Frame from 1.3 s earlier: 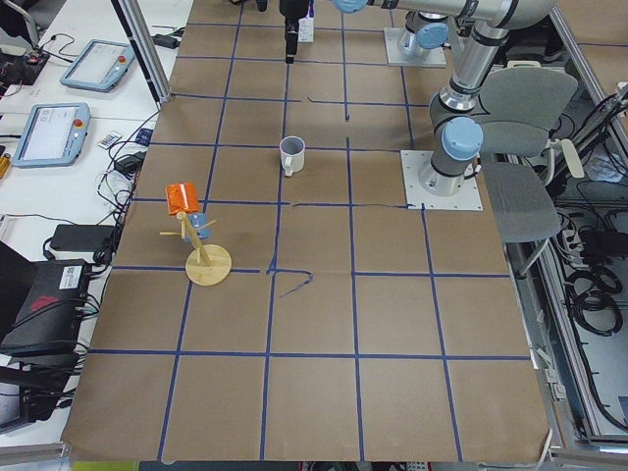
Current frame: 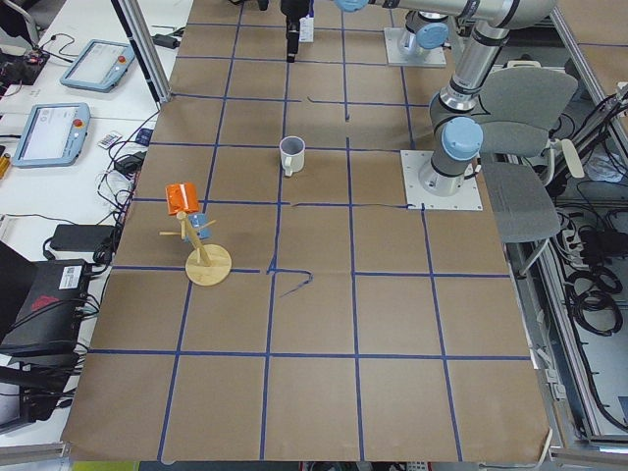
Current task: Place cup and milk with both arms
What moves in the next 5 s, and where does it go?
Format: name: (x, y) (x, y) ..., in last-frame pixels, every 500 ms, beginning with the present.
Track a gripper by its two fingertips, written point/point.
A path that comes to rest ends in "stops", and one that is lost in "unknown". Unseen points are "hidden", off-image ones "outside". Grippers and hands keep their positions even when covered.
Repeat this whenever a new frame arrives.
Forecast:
white mug: (292, 156) (292, 156) (292, 156) (292, 156) (292, 156) (292, 156) (292, 155) (293, 152) (293, 149) (276, 125) (257, 98)
blue and white milk carton: (303, 20) (303, 20) (303, 20) (303, 20) (303, 20) (303, 20) (303, 19) (302, 15) (301, 11) (300, 9) (298, 7)
right gripper: (290, 63)/(293, 54) (290, 64)/(293, 55) (290, 64)/(293, 55) (291, 67)/(294, 59) (293, 94)/(295, 85) (295, 120)/(296, 111) (296, 141)/(296, 132) (295, 138)/(294, 131) (294, 135)/(293, 130) (277, 111)/(276, 106) (258, 85)/(258, 80)

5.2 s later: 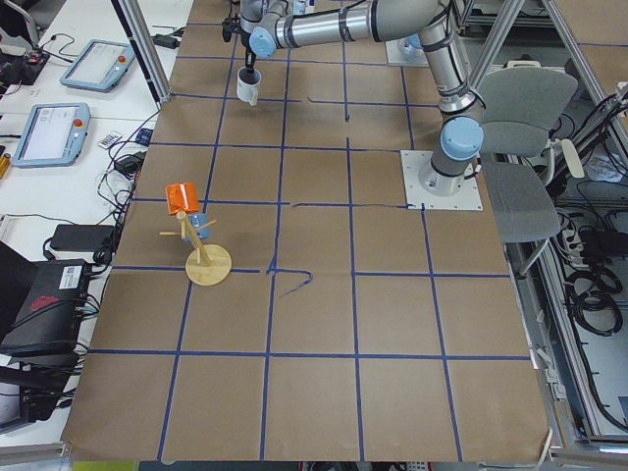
blue and white milk carton: (297, 6) (295, 6) (283, 18) (270, 33) (257, 48) (251, 58) (249, 59) stops
right gripper: (250, 74)/(250, 69) (250, 76)/(250, 70) (263, 70)/(261, 64) (278, 63)/(275, 55) (293, 55)/(288, 47) (296, 59)/(293, 50) (292, 60)/(292, 51) (289, 62)/(290, 53) stops

